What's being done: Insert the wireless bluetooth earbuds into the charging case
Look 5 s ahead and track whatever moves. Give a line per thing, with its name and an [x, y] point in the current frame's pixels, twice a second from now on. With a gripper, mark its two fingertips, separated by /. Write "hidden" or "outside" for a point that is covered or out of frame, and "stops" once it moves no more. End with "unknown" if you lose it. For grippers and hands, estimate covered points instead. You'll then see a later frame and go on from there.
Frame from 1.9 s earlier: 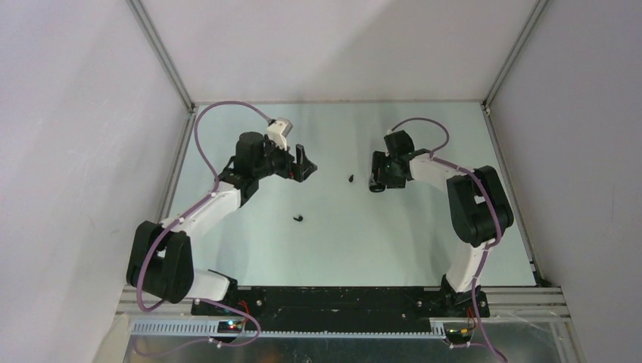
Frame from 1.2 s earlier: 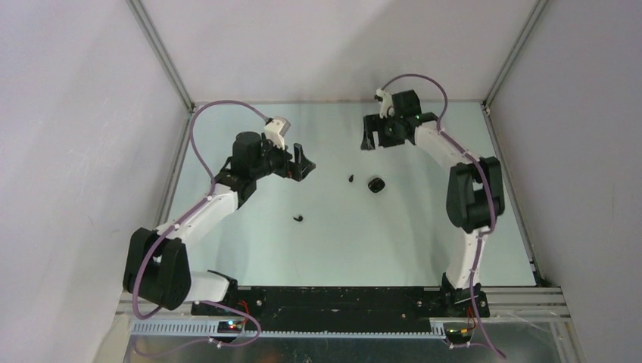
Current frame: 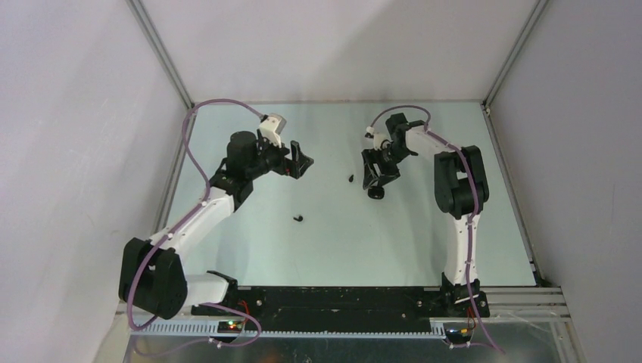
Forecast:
black charging case: [376, 192] [374, 196] [371, 199] [367, 199] [363, 200] [359, 201] [357, 201] [358, 203] stops
robot's left gripper: [291, 151]/[312, 160] [290, 148]/[312, 158] [290, 148]/[312, 158] [293, 157]/[314, 165] [311, 178]/[330, 188] [326, 189]/[342, 199] [337, 197]/[350, 204] [348, 206]/[361, 208] stops
robot's right gripper: [364, 188]/[377, 186] [367, 196]/[377, 195] [370, 199]/[376, 199] [369, 198]/[372, 198] [366, 194]/[368, 194] [357, 195]/[358, 194] [361, 190]/[365, 189] [359, 194]/[364, 193] [359, 197]/[366, 198] [364, 199]/[373, 203] [355, 201]/[363, 204]

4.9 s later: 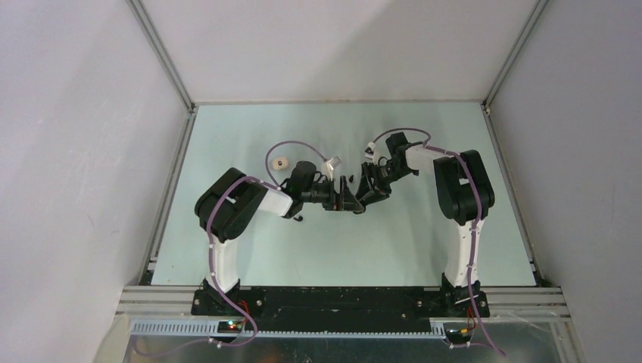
black charging case: [358, 207] [358, 209] [357, 212] [358, 212] [360, 212] [359, 212] [357, 214] [355, 215] [352, 216] [350, 217] [353, 211]

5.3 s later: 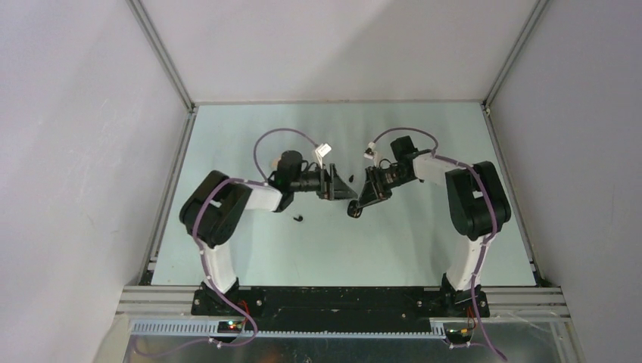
black charging case: [354, 209] [369, 193] [363, 199] [360, 207] [359, 211] [360, 211] [359, 212] [363, 209] [364, 195] [366, 185] [367, 183]
robot's left gripper: [349, 194]/[358, 196] [339, 183]/[335, 206] [343, 218]/[334, 237] [354, 212]/[350, 231] [355, 217]/[351, 232] [361, 214]/[358, 228] [359, 220]/[358, 224] [362, 218]/[361, 222] [366, 201]/[365, 205] [371, 192]/[370, 196] [372, 194]/[371, 198]
robot's right gripper: [358, 205]/[360, 205] [373, 189]/[375, 185] [366, 199]/[368, 194] [363, 206]/[364, 202] [362, 209]/[363, 205] [363, 208]/[363, 204] [362, 210]/[362, 206] [365, 205]/[367, 193] [365, 190]/[369, 173] [366, 197]/[366, 183] [372, 190]/[373, 176]

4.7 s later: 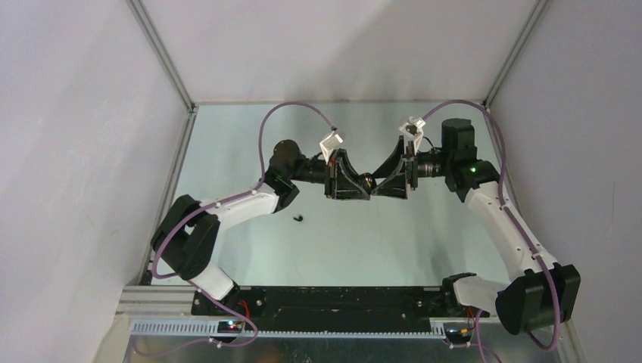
black charging case: [367, 183] [368, 184] [369, 185] [376, 182] [383, 179] [378, 189] [371, 201] [366, 207] stops
robot's left gripper: [372, 192]/[371, 196] [373, 195]/[372, 199] [373, 196]/[372, 199] [362, 184]/[364, 202] [306, 133]/[326, 157] [348, 194]/[348, 223] [358, 217]/[351, 243] [363, 216]/[358, 237] [363, 218]/[360, 234] [363, 212]/[361, 224] [364, 212]/[363, 220]
robot's right gripper: [371, 191]/[372, 176] [370, 187]/[370, 178] [368, 186]/[368, 184] [379, 181]/[379, 178] [389, 174]/[390, 171] [381, 188]/[382, 184] [373, 203]/[373, 199] [366, 207]/[366, 204] [365, 208]/[365, 205] stops

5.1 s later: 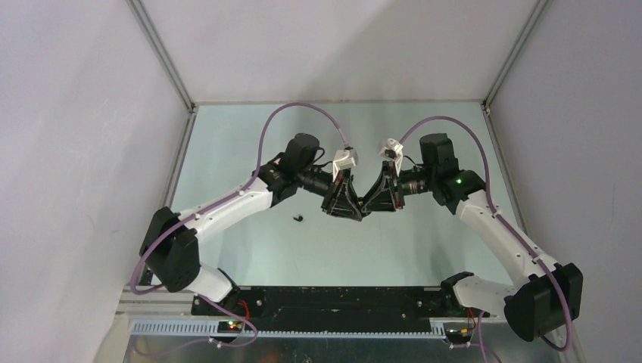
black charging case: [361, 207] [362, 207] [361, 207] [360, 207] [357, 211] [353, 213] [306, 179] [295, 180] stops
robot's left gripper: [364, 212]/[363, 219] [364, 214]/[363, 220] [364, 216]/[363, 222] [363, 216]/[363, 221] [357, 223]/[356, 228] [353, 225]/[351, 230] [311, 186]/[311, 192] [299, 189]/[299, 195] stops
robot's right gripper: [361, 206]/[361, 202] [362, 206]/[362, 202] [360, 207]/[361, 203] [360, 206]/[361, 202] [365, 205]/[366, 192] [367, 202]/[371, 182] [351, 154]/[364, 147] [339, 185]/[348, 175] [353, 179]/[356, 162] [355, 191]/[350, 176] [352, 182]/[349, 173]

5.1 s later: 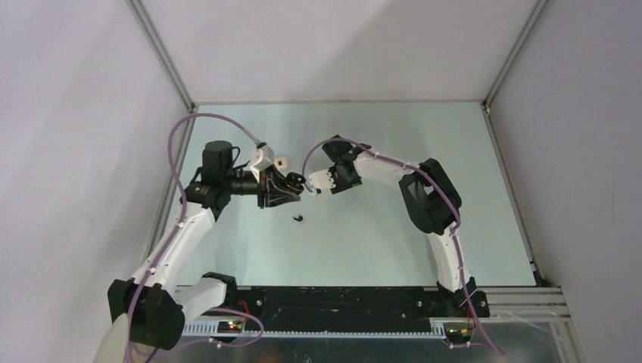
black charging case: [295, 183] [295, 183] [300, 182] [306, 176] [307, 149] [311, 156] stops
black earbud: hidden hidden hidden hidden [346, 132] [321, 147] [315, 152] hidden hidden hidden hidden
robot's left gripper: [300, 191]/[300, 197] [300, 192]/[300, 198] [302, 195]/[302, 201] [311, 184]/[313, 189] [314, 155]/[317, 158] [319, 161]/[323, 166] [314, 160]/[318, 165] [315, 158]/[319, 164] stops
robot's right gripper: [352, 182]/[348, 174] [350, 179]/[349, 177] [349, 172]/[349, 169] [360, 144]/[362, 143] [346, 128]/[347, 127] [323, 143]/[323, 142] [311, 155]/[311, 154] [304, 163]/[304, 162] [304, 162]/[305, 161] [307, 157]/[308, 156] [308, 154]/[309, 153]

